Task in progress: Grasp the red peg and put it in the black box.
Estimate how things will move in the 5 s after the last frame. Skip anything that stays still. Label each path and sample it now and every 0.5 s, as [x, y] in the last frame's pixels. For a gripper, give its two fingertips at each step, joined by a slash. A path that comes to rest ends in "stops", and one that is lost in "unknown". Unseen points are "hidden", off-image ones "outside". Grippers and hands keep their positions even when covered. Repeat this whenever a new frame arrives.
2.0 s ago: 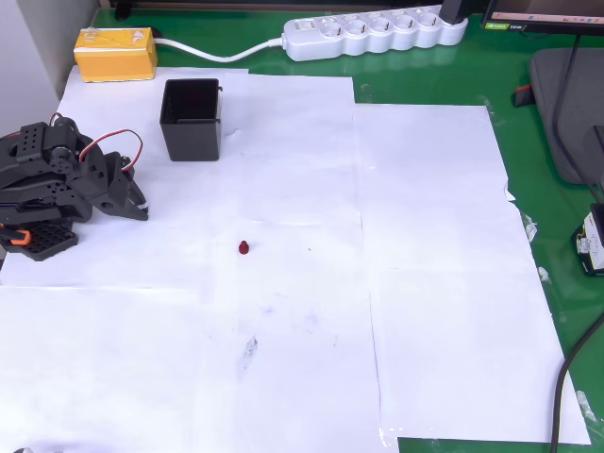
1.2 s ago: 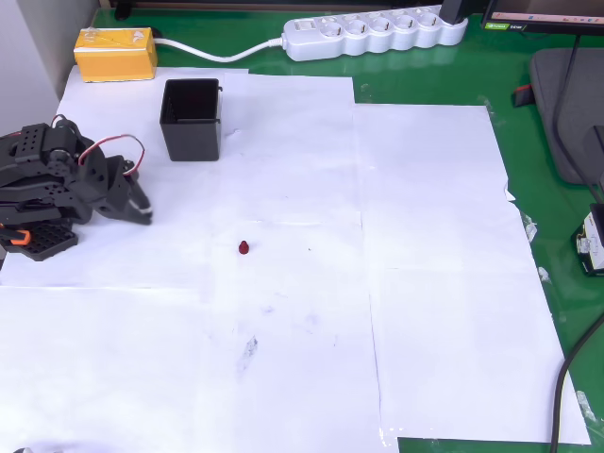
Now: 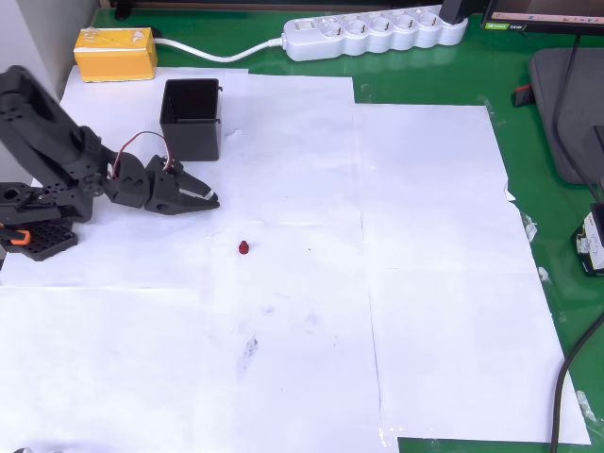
black robot gripper: [219, 206]/[217, 199] [222, 212]/[221, 205] [226, 218]/[224, 210] [226, 223]/[226, 211] [230, 236]/[233, 200] [227, 251]/[231, 198] [237, 267]/[245, 213] [246, 268]/[252, 215] [244, 261]/[248, 210] [243, 260]/[248, 209] [244, 260]/[250, 215]

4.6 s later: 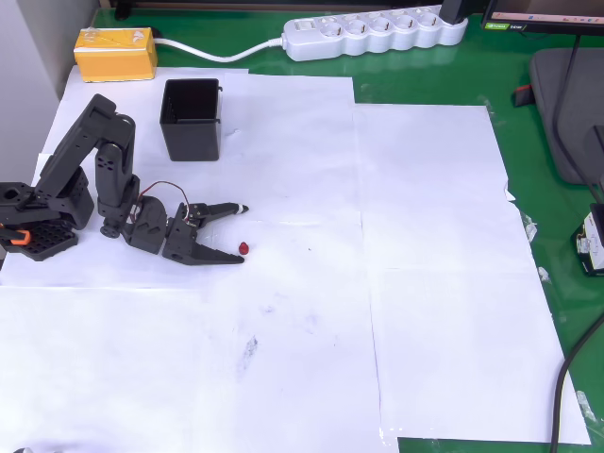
red peg: [243, 247] [243, 247] [243, 247] [243, 247] [243, 247] [244, 248] [244, 249] [250, 244] [247, 213] [227, 160] [205, 112]
black robot gripper: [243, 260]/[248, 209] [244, 260]/[250, 217] [245, 260]/[252, 225] [246, 259]/[253, 230] [248, 258]/[254, 233] [248, 259]/[252, 239] [247, 260]/[250, 246] [254, 253]/[256, 240] [248, 223]/[251, 211] [224, 170]/[229, 159] [198, 121]/[205, 110]

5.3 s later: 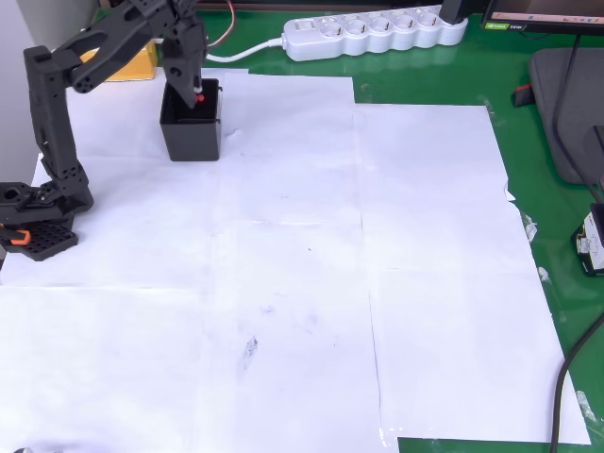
black robot gripper: [192, 107]/[199, 94] [188, 104]/[196, 90] [185, 101]/[193, 86] [194, 127]/[199, 119] [156, 203]/[157, 194] [147, 226]/[149, 218] stops

